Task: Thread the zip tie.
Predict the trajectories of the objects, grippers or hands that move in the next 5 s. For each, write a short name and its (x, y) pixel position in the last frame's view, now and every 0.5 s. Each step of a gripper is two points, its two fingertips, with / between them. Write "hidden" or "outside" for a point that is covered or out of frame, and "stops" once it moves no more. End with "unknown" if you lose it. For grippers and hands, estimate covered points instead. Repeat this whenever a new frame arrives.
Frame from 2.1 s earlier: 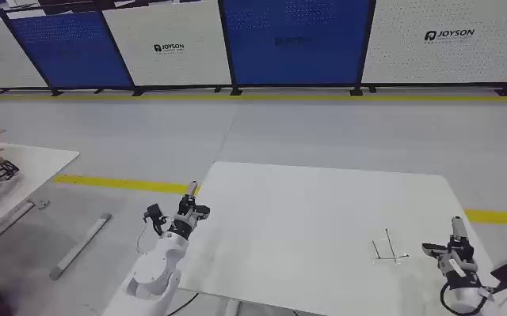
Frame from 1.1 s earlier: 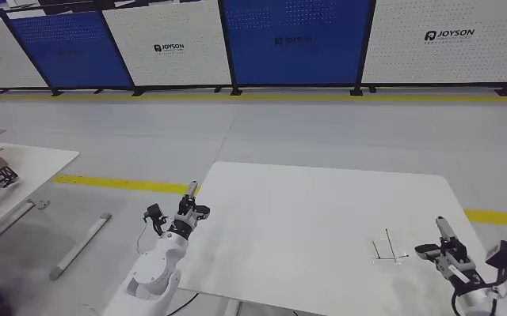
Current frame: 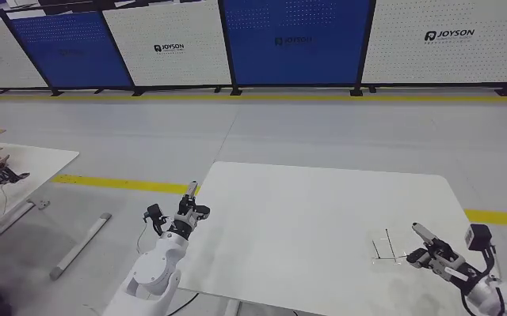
robot's right gripper: (416, 224)/(410, 253) (415, 224)/(410, 254) (390, 239)/(395, 263) (390, 239)/(395, 263) (375, 247)/(385, 267) (375, 247)/(385, 267) (368, 250)/(380, 270) (368, 250)/(380, 270) (405, 247)/(413, 256) (402, 251)/(415, 264) (416, 242)/(439, 252)

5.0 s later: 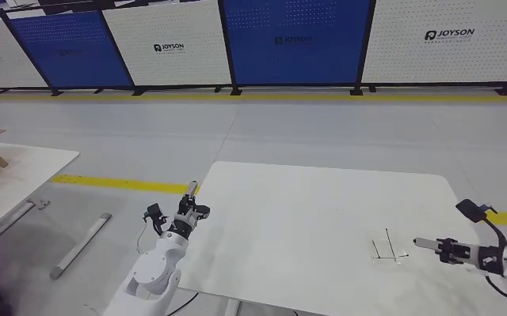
black zip tie: (391, 258) (391, 258) (391, 258) (391, 258) (391, 258) (391, 258) (391, 258) (391, 258) (391, 258) (392, 256) (404, 251)
robot's right gripper: (416, 242)/(439, 252) (401, 244)/(426, 256) (398, 250)/(424, 263) (396, 246)/(421, 262) (395, 244)/(421, 262) (401, 249)/(419, 262) (399, 250)/(416, 262) (402, 251)/(412, 259) (403, 254)/(409, 258) (406, 254)/(407, 254) (421, 249)/(422, 249)

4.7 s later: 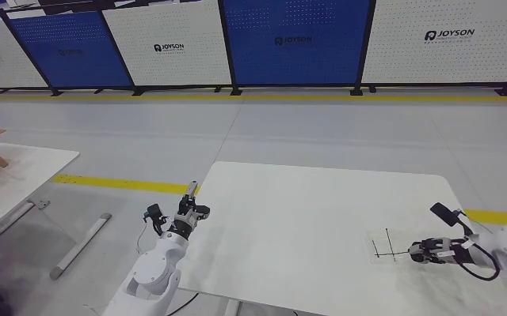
black zip tie: (393, 254) (411, 250) (407, 245) (389, 248) (367, 245) (338, 226) (340, 221) (331, 223) (324, 224) (325, 220) (321, 219)
robot's right gripper: (409, 251)/(409, 252) (429, 250)/(429, 250) (426, 246)/(426, 246) (390, 247)/(390, 248) (388, 245)/(388, 245) (354, 226)/(354, 226) (356, 222)/(356, 223) (340, 223)/(340, 223) (338, 222)/(338, 222) (340, 215)/(340, 215) (335, 214)/(335, 214)

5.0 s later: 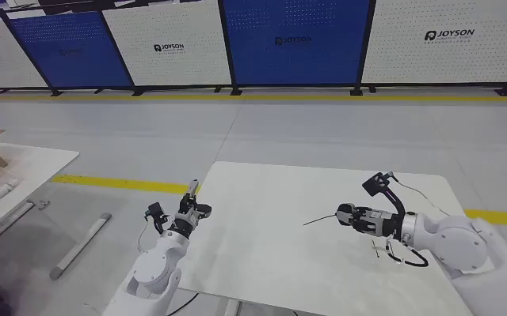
black zip tie: (321, 219) (321, 219) (315, 221) (305, 220) (303, 217) (301, 215) (295, 216) (291, 217) (291, 217) (289, 217) (285, 217)
robot's left gripper: (205, 206)/(194, 179) (243, 227)/(246, 196) (246, 234)/(245, 200) (261, 242)/(258, 204) (269, 243)/(261, 202) (282, 248)/(273, 204) (290, 240)/(275, 194) (292, 237)/(274, 192) (292, 222)/(287, 210) (291, 218)/(291, 218) (280, 212)/(280, 211)
robot's right gripper: (335, 214)/(335, 214) (335, 214)/(335, 214) (328, 215)/(329, 215) (317, 213)/(317, 213) (313, 208)/(313, 208) (309, 209)/(309, 209) (297, 214)/(297, 213) (297, 214)/(297, 213) (297, 214)/(297, 213) (296, 215)/(297, 213) (303, 237)/(329, 199)

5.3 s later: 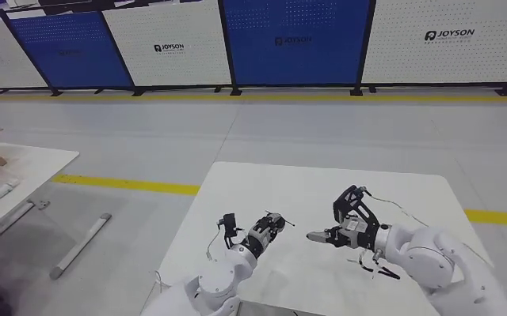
black zip tie: (280, 218) (283, 218) (285, 218) (285, 218) (285, 218) (287, 219) (290, 222) stops
robot's left gripper: (279, 213)/(279, 212) (278, 210)/(278, 210) (284, 211)/(284, 211) (283, 211)/(283, 211) (285, 213)/(285, 213) (285, 213)/(285, 213) (289, 216)/(289, 216) (290, 216)/(290, 216) (288, 215)/(288, 215) (288, 220)/(292, 211) (286, 231)/(294, 208)
robot's right gripper: (308, 237)/(333, 210) (309, 233)/(331, 214) (306, 225)/(318, 226) (305, 226)/(316, 228) (307, 220)/(308, 231) (310, 219)/(306, 233) (314, 217)/(305, 235) (309, 217)/(302, 235) (300, 226)/(300, 226) stops

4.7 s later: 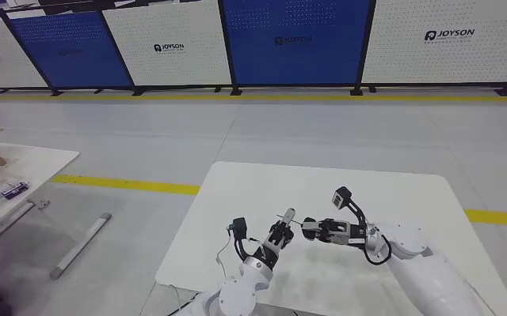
black zip tie: (292, 220) (293, 223) (294, 224) (294, 224) (294, 224) (293, 224) (294, 224) (293, 224) (293, 224) (289, 215) (285, 206)
robot's left gripper: (286, 227)/(292, 208) (285, 231)/(293, 209) (286, 232)/(294, 210) (287, 229)/(293, 207) (291, 223)/(294, 213) (293, 220)/(294, 219) (293, 224)/(296, 215) (295, 220)/(295, 220) (294, 221)/(294, 220) (291, 218)/(291, 218) (290, 216)/(290, 216)
robot's right gripper: (301, 225)/(301, 226) (304, 230)/(304, 230) (304, 229)/(304, 230) (304, 229)/(304, 230) (304, 229)/(304, 230) (304, 229)/(304, 230) (304, 229)/(304, 230) (304, 229)/(304, 230) (309, 220)/(305, 234) (340, 208)/(325, 230) (340, 208)/(325, 230)

